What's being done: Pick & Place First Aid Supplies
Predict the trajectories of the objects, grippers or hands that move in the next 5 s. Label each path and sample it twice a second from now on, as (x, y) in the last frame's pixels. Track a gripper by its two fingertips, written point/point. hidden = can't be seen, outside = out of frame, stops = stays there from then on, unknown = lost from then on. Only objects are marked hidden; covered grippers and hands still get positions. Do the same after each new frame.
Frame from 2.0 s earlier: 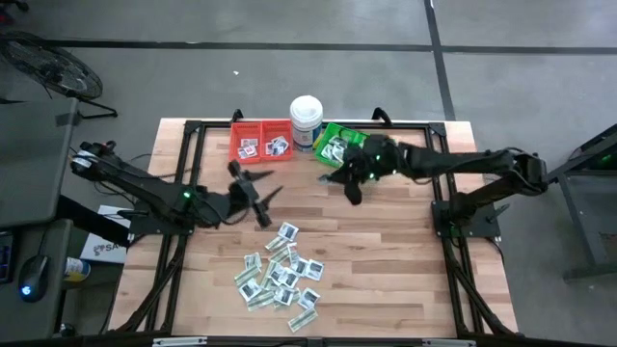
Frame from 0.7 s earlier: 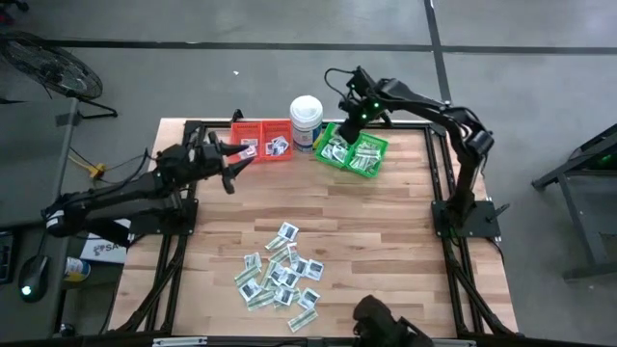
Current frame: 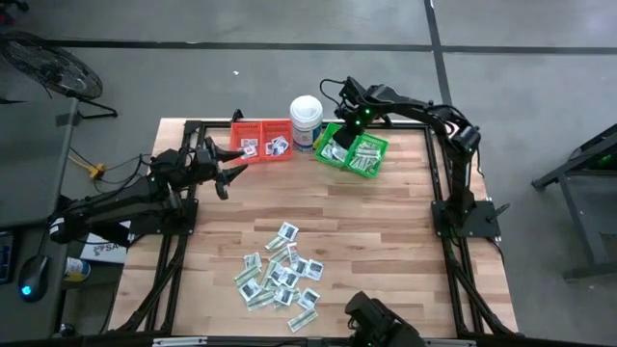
wrapped bandage strip: (278, 242) (278, 242) (278, 242) (278, 242) (278, 242) (278, 242) (277, 241) (277, 240) (276, 238) (278, 227) (278, 230)
robot's left gripper: (244, 153)/(248, 164) (246, 158)/(248, 169) (256, 175)/(257, 186) (275, 204)/(278, 213) (287, 223)/(292, 230) (282, 221)/(289, 228) (279, 228)/(287, 235) (278, 231)/(282, 234) (282, 231)/(282, 231) (287, 217)/(287, 217) (284, 223)/(284, 223)
robot's right gripper: (341, 142)/(343, 140) (344, 137)/(349, 131) (351, 135)/(355, 128) (369, 156)/(370, 148) (379, 180)/(380, 172) (380, 193)/(380, 184) (381, 196)/(381, 187) (381, 196)/(381, 188) (381, 196)/(381, 188) (377, 194)/(377, 186) (376, 194)/(376, 186)

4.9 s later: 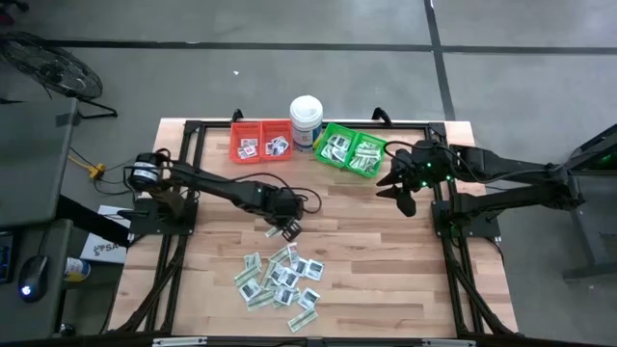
square white wipe packet: hidden hidden hidden hidden hidden (342, 179) (348, 177) (350, 176) (350, 175) (349, 166) (346, 155)
robot's left gripper: (286, 220)/(286, 220) (286, 227)/(287, 229) (286, 224)/(291, 228) (290, 224)/(291, 225) (301, 215)/(301, 215) (327, 180)/(327, 180) (340, 165)/(340, 165) (343, 164)/(343, 165) (343, 166)/(343, 166) (338, 162)/(341, 171) (289, 138)/(294, 151)
robot's right gripper: (376, 194)/(376, 186) (376, 194)/(376, 186) (376, 194)/(376, 186) (376, 194)/(376, 186) (373, 196)/(373, 188) (360, 193)/(361, 185) (353, 183)/(354, 171) (343, 180)/(345, 169) (346, 173)/(346, 172) (348, 172)/(348, 172) (351, 154)/(351, 154)

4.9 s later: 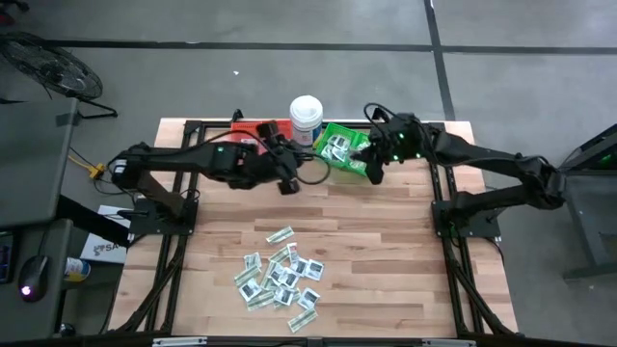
square white wipe packet: (347, 158) (341, 144) stops
robot's left gripper: (295, 140)/(300, 153) (271, 147)/(276, 158) (266, 152)/(269, 162) (261, 143)/(263, 153) (262, 147)/(263, 157) (266, 176)/(265, 186) (270, 218)/(267, 227) (276, 228)/(276, 236) (279, 231)/(280, 245) (272, 233)/(274, 248) (270, 231)/(271, 239)
robot's right gripper: (353, 157)/(353, 157) (345, 139)/(345, 139) (339, 140)/(339, 140) (339, 144)/(341, 142) (341, 140)/(345, 136) (349, 136)/(353, 131) (362, 140)/(365, 134) (364, 145)/(366, 137) (364, 162)/(366, 154) (364, 178)/(365, 171) (370, 179)/(371, 171)

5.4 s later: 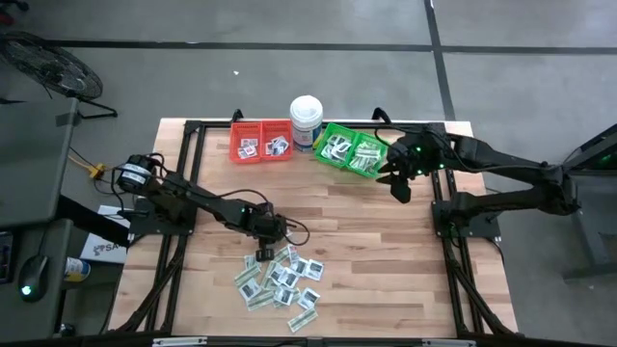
wrapped bandage strip: (280, 235) (296, 228) (320, 211) (344, 193) (347, 191) (347, 187) (358, 166) (361, 157) stops
robot's left gripper: (271, 235)/(271, 236) (293, 222)/(293, 222) (334, 197)/(334, 197) (340, 191)/(340, 191) (340, 190)/(340, 190) (336, 187)/(335, 193) (295, 163)/(295, 174) (278, 170)/(279, 179) (274, 173)/(275, 181) (273, 161)/(273, 170) (269, 160)/(269, 169)
robot's right gripper: (376, 181)/(377, 173) (369, 193)/(367, 184) (361, 194)/(358, 184) (351, 195)/(348, 185) (347, 192)/(346, 189) (348, 187)/(348, 187) (367, 159)/(367, 159) (369, 147)/(369, 147) (368, 149)/(368, 149) (364, 163)/(366, 159) (367, 160)/(372, 150)

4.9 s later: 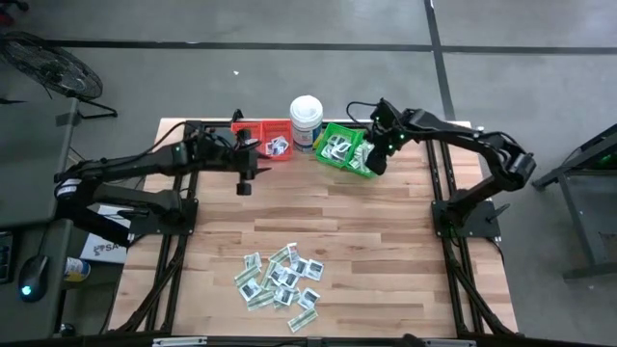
wrapped bandage strip: (282, 253) (282, 253) (282, 253) (282, 253) hidden hidden hidden hidden hidden hidden (313, 217)
robot's left gripper: (271, 158)/(271, 166) (269, 178)/(267, 186) (273, 212)/(270, 220) (290, 238)/(282, 246) (303, 247)/(291, 254) (301, 250)/(289, 256) (292, 250)/(283, 255) (284, 254)/(284, 254) (292, 244)/(292, 244) (302, 236)/(302, 236) (315, 217)/(315, 217)
robot's right gripper: (366, 164)/(371, 155) (370, 148)/(375, 138) (369, 153)/(372, 143) (367, 166)/(367, 155) (368, 170)/(368, 158) (368, 170)/(368, 159) (368, 170)/(368, 158) (368, 170)/(368, 158) (368, 170)/(368, 158) (368, 171)/(367, 159) (352, 205)/(352, 196)

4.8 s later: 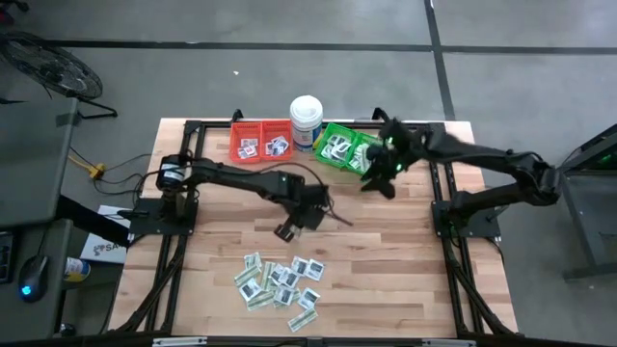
wrapped bandage strip: (303, 227) (329, 201) (340, 192) (342, 191) (342, 194) (346, 199) (356, 195) (366, 170) (367, 161) stops
robot's left gripper: (307, 225)/(307, 225) (329, 198)/(329, 198) (341, 187)/(341, 187) (344, 186)/(344, 186) (345, 187)/(345, 187) (338, 180)/(336, 188) (318, 186)/(316, 194) (313, 197)/(311, 205) (309, 199)/(308, 207) stops
robot's right gripper: (360, 189)/(361, 180) (343, 207)/(344, 198) (341, 201)/(343, 191) (340, 201)/(341, 198) (341, 203)/(341, 203) (349, 209)/(349, 209) (357, 205)/(357, 205) (368, 179)/(368, 179) (373, 163)/(373, 163) (367, 165)/(367, 165) (364, 164)/(368, 163)

